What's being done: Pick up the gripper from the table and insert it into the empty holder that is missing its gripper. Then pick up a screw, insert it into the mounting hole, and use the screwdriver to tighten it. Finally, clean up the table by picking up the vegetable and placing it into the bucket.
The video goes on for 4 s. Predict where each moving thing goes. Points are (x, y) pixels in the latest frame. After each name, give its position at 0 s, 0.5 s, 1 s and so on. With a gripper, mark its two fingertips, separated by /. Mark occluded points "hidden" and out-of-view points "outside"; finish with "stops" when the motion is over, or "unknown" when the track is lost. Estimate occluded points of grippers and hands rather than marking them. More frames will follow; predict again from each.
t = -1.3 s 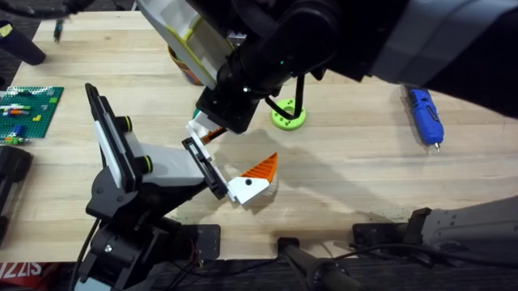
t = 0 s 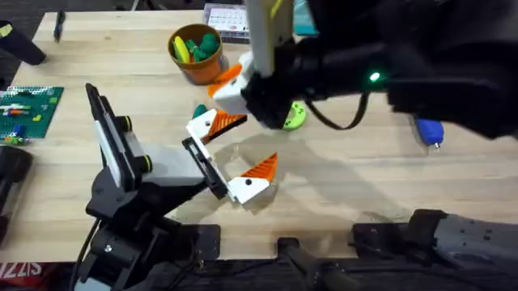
right gripper: (208, 90)/(214, 81) (197, 105)/(202, 96) (191, 115)/(195, 107) (192, 116)/(196, 108) (194, 117)/(198, 109) (195, 118)/(199, 110) (197, 120)/(200, 112) stops

